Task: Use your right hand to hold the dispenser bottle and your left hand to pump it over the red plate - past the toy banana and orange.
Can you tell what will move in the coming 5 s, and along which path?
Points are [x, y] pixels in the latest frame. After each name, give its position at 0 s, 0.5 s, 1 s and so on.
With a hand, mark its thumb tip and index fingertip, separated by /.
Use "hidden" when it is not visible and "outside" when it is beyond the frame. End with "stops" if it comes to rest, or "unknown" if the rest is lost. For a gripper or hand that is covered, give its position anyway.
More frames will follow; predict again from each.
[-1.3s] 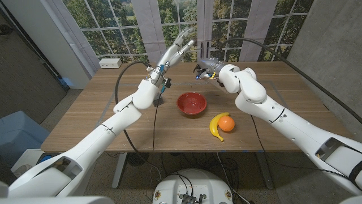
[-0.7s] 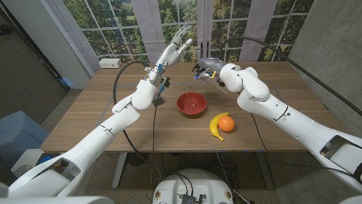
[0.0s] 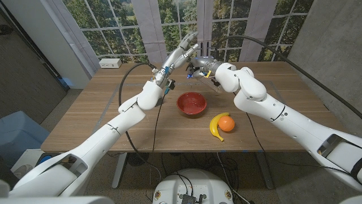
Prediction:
clear pump dispenser bottle: [206, 80] [204, 80] [202, 80] [202, 80] [202, 80] [203, 80] [204, 80] [206, 80] [209, 80] [212, 79] [216, 79]
left robot hand: [197, 45]/[197, 33] [201, 49]/[201, 37] [202, 48]/[203, 37] [201, 48]/[203, 37] [201, 47]/[202, 36] [200, 47]/[201, 35] [198, 46]/[198, 33] [192, 46]/[191, 34] [184, 47]/[182, 35] [176, 48]/[174, 37] [170, 49]/[168, 39]
right robot hand: [193, 75]/[188, 76] [191, 74]/[186, 75] [189, 74]/[185, 75] [189, 74]/[184, 75] [189, 74]/[185, 75] [190, 74]/[186, 74] [191, 74]/[186, 74] [193, 73]/[188, 74] [196, 72]/[191, 73] [199, 71]/[194, 70] [203, 69]/[199, 67]

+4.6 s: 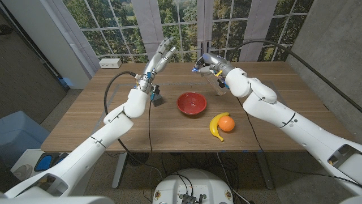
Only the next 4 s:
clear pump dispenser bottle: [213, 79] [216, 79] [215, 86] [213, 90] stops
left robot hand: [175, 48]/[173, 37] [169, 49]/[166, 40] [164, 49]/[163, 41] [161, 50]/[160, 43] [159, 51]/[159, 45] [158, 51]/[157, 46] [157, 52]/[156, 47] [154, 54]/[155, 50] [152, 57]/[154, 54]
right robot hand: [200, 71]/[194, 70] [204, 69]/[200, 66] [210, 68]/[206, 65] [216, 68]/[212, 65] [222, 67]/[218, 63] [226, 65]/[224, 60] [230, 65]/[229, 59] [233, 67]/[233, 61] [236, 69]/[239, 63]

